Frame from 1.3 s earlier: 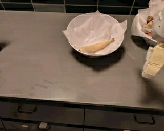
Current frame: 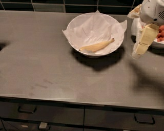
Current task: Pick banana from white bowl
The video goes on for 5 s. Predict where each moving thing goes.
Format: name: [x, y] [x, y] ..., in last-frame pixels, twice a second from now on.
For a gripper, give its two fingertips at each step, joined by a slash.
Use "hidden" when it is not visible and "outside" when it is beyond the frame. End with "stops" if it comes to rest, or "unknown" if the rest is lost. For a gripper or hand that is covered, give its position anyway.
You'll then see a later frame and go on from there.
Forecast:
robot gripper: [135, 56]/[128, 16] [124, 61]/[117, 24] [113, 65]/[105, 32] [109, 62]/[102, 30] [99, 53]/[93, 24] [84, 47]/[79, 21] [76, 43]/[72, 18] [77, 42]/[71, 18] [85, 44]/[79, 20] [91, 45]/[84, 21] [99, 45]/[89, 21]

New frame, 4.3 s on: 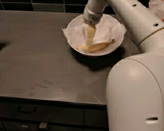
yellow banana: [96, 47] [96, 47] [96, 47] [96, 47] [96, 47] [95, 47] [94, 46] [94, 46] [93, 46] [92, 45] [92, 43]
robot gripper: [88, 46]/[83, 20] [96, 45]/[87, 21] [97, 47]/[87, 22] [94, 48]/[84, 24] [91, 50]/[82, 26] [91, 53]/[81, 31] [90, 54]/[81, 34] [88, 53]/[82, 38] [85, 50]/[83, 43] [84, 49]/[83, 43] [84, 46]/[83, 39]

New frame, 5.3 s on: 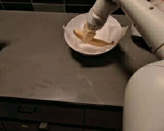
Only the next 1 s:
yellow banana: [93, 40] [93, 39] [93, 36]
robot gripper: [84, 42]/[84, 35] [84, 41]/[84, 32] [84, 36]/[84, 28]

